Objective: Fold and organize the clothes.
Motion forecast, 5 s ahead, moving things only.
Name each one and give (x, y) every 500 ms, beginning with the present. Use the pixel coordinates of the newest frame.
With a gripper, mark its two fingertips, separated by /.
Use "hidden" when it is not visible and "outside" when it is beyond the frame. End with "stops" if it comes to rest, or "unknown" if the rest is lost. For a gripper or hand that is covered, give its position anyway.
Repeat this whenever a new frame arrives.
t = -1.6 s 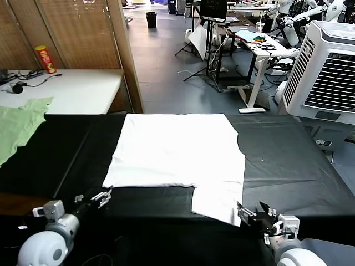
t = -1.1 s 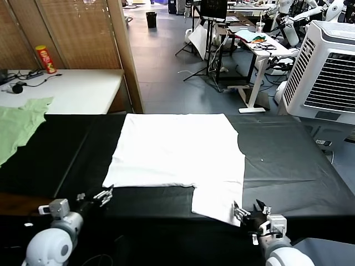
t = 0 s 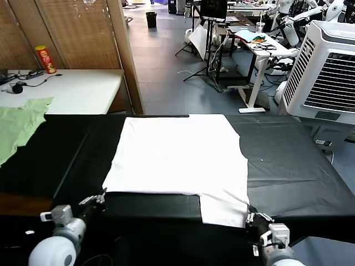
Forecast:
white logo T-shirt: (182, 161) (181, 158) (180, 154) (177, 149) (177, 149) (177, 149) (177, 149) (179, 163) (177, 171) stops
robot's left gripper: (106, 191)/(108, 191) (101, 188)/(103, 188) (103, 169)/(105, 169) (104, 163)/(106, 163) (97, 161)/(110, 160) (96, 173)/(116, 172) (106, 176)/(108, 176) (100, 193)/(102, 193) (94, 202)/(107, 202) (88, 196)/(110, 196) (90, 180)/(112, 179)
robot's right gripper: (252, 210)/(250, 210) (249, 190)/(247, 190) (241, 161)/(239, 161) (238, 154)/(236, 154) (246, 161)/(230, 163) (243, 174)/(228, 177) (241, 180)/(239, 180) (247, 200)/(245, 201) (261, 205)/(241, 207) (263, 184)/(239, 187) (261, 160)/(239, 162)

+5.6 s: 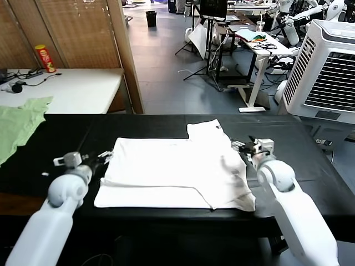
white logo T-shirt: (177, 171) (177, 171) (177, 171) (177, 173) (176, 176) (175, 178) (176, 181) stops
robot's left gripper: (97, 152)/(116, 149) (112, 140)/(129, 138) (116, 141)/(127, 140) (124, 138)/(126, 138) (116, 136)/(118, 136) (106, 158)/(108, 158) (105, 176)/(106, 176) (101, 181)/(107, 182) (95, 167)/(116, 167) (101, 170)/(118, 168) (108, 168)/(110, 167)
robot's right gripper: (247, 134)/(229, 135) (236, 129)/(220, 130) (230, 134)/(221, 135) (227, 131)/(226, 131) (233, 132)/(231, 132) (240, 158)/(239, 158) (242, 180)/(240, 181) (251, 174)/(239, 176) (257, 154)/(237, 154) (242, 159)/(226, 158) (239, 159)/(237, 159)

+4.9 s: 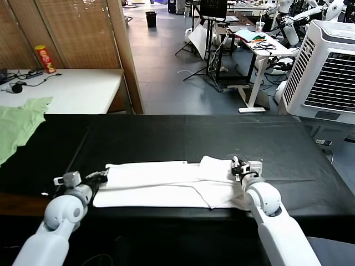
white logo T-shirt: (176, 184) (175, 181) (175, 181) (175, 181) (164, 181) (137, 181) (141, 180) (154, 180) (161, 180) stops
robot's left gripper: (110, 169)/(112, 169) (105, 163)/(111, 162) (91, 163)/(110, 159) (100, 179)/(119, 176) (111, 183)/(114, 183) (82, 179)/(84, 179) (87, 170)/(90, 170) (161, 172)/(163, 172) (180, 167)/(183, 167) (184, 172)/(194, 171) (150, 162)/(171, 161)
robot's right gripper: (238, 160)/(233, 160) (241, 158)/(234, 158) (255, 158)/(235, 157) (253, 157)/(232, 157) (254, 154)/(233, 155) (260, 152)/(239, 151) (261, 155)/(240, 154) (263, 160)/(241, 159) (260, 161)/(238, 160) (250, 159)/(229, 159) (207, 159)/(188, 165)

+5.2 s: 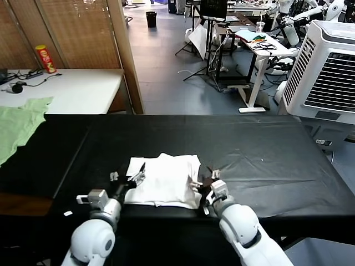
white logo T-shirt: (161, 181) (161, 181) (161, 181) (159, 181) (122, 178) (67, 169) (103, 175) (121, 179) (128, 178) (135, 175) (148, 171)
robot's left gripper: (132, 164)/(153, 163) (120, 169)/(139, 167) (122, 177)/(136, 170) (132, 177)/(135, 175) (113, 174)/(114, 173) (48, 152)/(51, 152) (107, 153)/(109, 153) (147, 162)/(165, 168) (130, 159)/(153, 165) (119, 162)/(142, 167) (108, 165)/(132, 168)
robot's right gripper: (202, 166)/(184, 174) (218, 168)/(198, 175) (224, 164)/(202, 169) (226, 164)/(205, 169) (232, 164)/(209, 168) (231, 164)/(209, 168) (229, 171)/(207, 175) (212, 178)/(192, 181) (179, 171)/(160, 172) (164, 172)/(153, 172) (182, 158)/(180, 158)

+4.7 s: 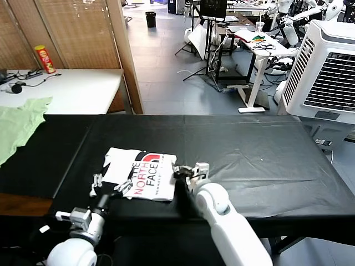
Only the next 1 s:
white logo T-shirt: (138, 174) (154, 170) (154, 170)
robot's left gripper: (114, 164)/(138, 168) (103, 166)/(127, 169) (93, 179)/(118, 179)
robot's right gripper: (164, 169)/(161, 169) (192, 157)/(186, 158) (225, 164)/(204, 168)

